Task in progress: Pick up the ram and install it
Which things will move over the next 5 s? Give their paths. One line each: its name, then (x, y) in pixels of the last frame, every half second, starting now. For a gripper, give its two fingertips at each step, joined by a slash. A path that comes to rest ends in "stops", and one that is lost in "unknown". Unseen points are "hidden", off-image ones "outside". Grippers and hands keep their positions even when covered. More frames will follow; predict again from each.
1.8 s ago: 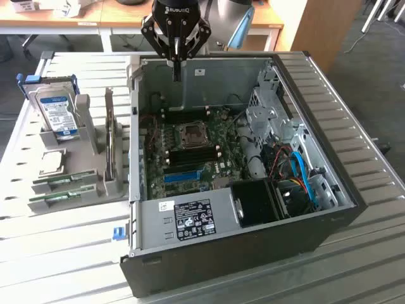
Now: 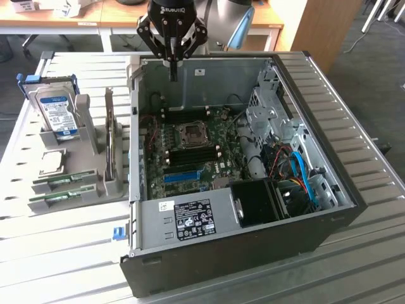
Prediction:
black Robotiq gripper: (172, 80)/(176, 80) (167, 81)/(171, 81) (162, 81)/(166, 81) (157, 81)/(161, 81) (151, 81)/(155, 81) (145, 82)/(149, 82) (139, 82)/(143, 82) (133, 83)/(137, 83) (127, 83)/(131, 83) (120, 84)/(125, 84) (112, 84)/(117, 84)

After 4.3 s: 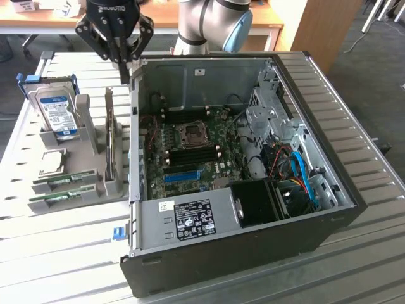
black Robotiq gripper: (123, 84)/(128, 84) (115, 84)/(120, 84) (108, 84)/(112, 84) (100, 85)/(104, 85) (92, 85)/(96, 85) (82, 86)/(87, 86) (73, 87)/(78, 87) (64, 87)/(68, 87) (54, 88)/(59, 88) (48, 89)/(52, 89) (41, 89)/(45, 89)

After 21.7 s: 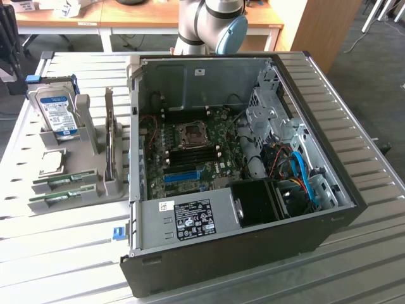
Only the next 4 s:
black Robotiq gripper: (18, 94)/(20, 91) (19, 95)/(21, 92) (21, 95)/(23, 92) (22, 96)/(24, 92) (23, 96)/(25, 93) (24, 97)/(26, 94) (24, 97)/(26, 94) (26, 99)/(28, 96) (27, 102)/(29, 99)

